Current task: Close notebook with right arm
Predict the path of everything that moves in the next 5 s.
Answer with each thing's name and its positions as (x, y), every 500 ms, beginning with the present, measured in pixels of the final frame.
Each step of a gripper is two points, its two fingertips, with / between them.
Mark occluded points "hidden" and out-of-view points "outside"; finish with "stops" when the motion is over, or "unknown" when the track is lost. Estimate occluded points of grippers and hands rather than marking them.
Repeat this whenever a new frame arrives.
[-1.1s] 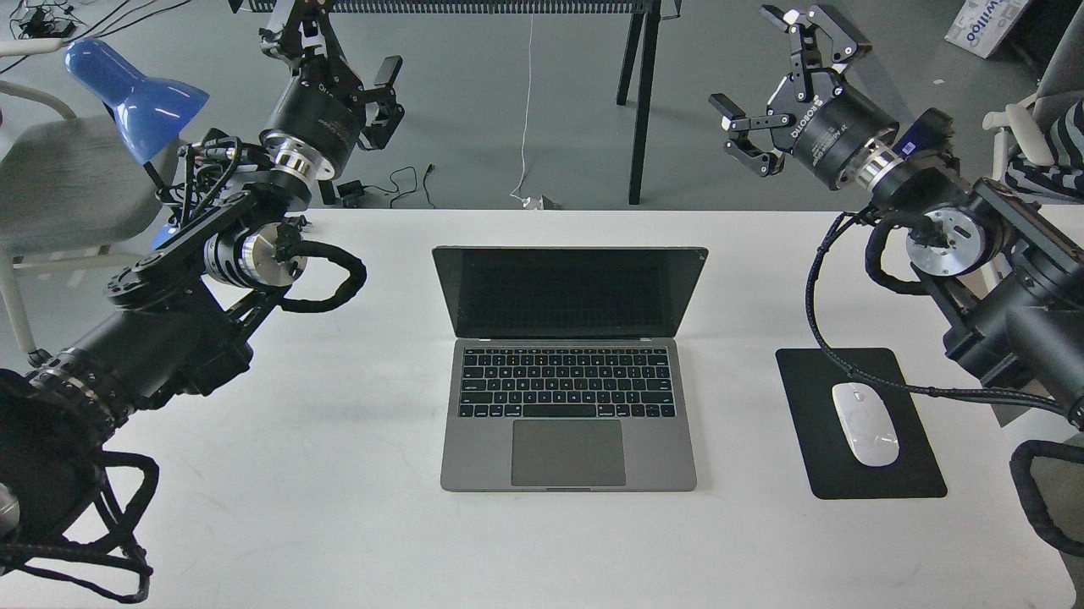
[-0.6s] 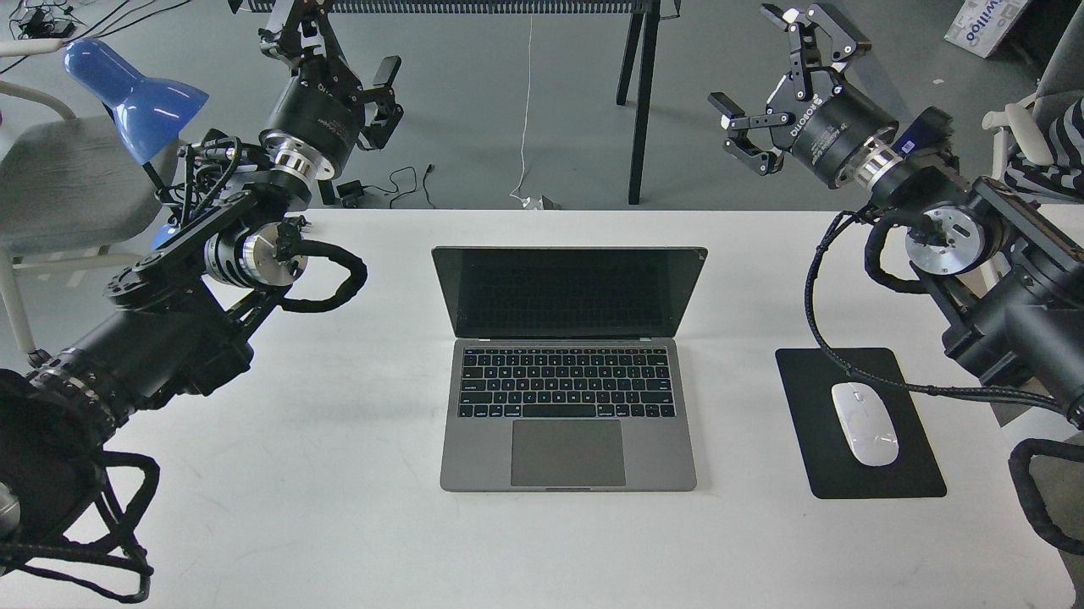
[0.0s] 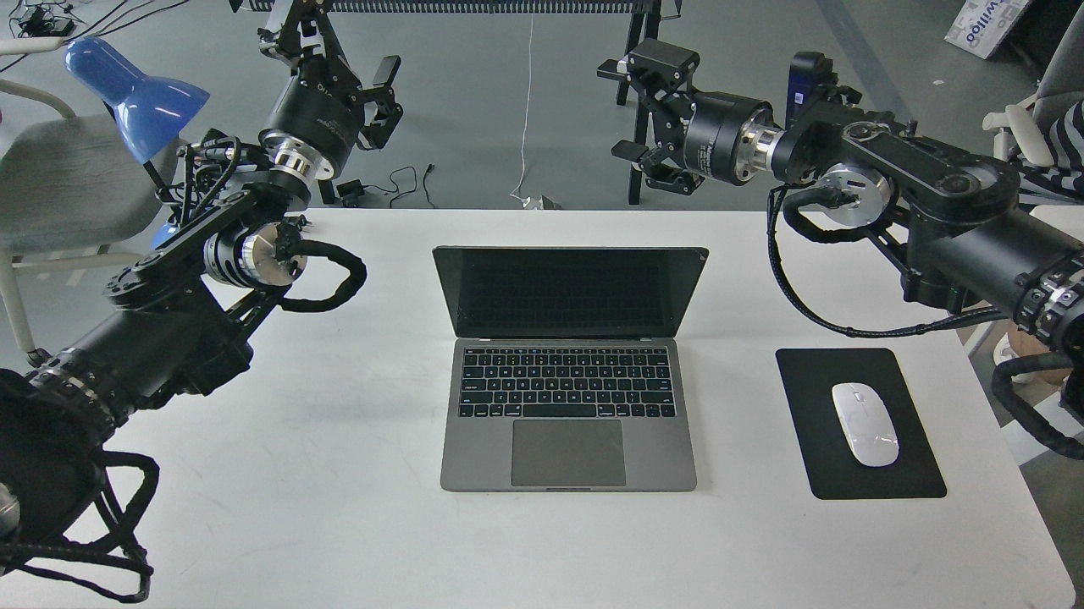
grey laptop: (569, 367) (569, 369) (569, 372) (569, 394) (569, 409) stops
robot's right gripper: (590, 84)/(610, 154) (575, 157)/(616, 204) (544, 195)/(587, 240) (530, 263)/(578, 302) (539, 350)/(589, 382) (552, 409)/(601, 441) (518, 311)/(559, 353) outside/(600, 85) outside/(675, 62) outside/(693, 76) unknown

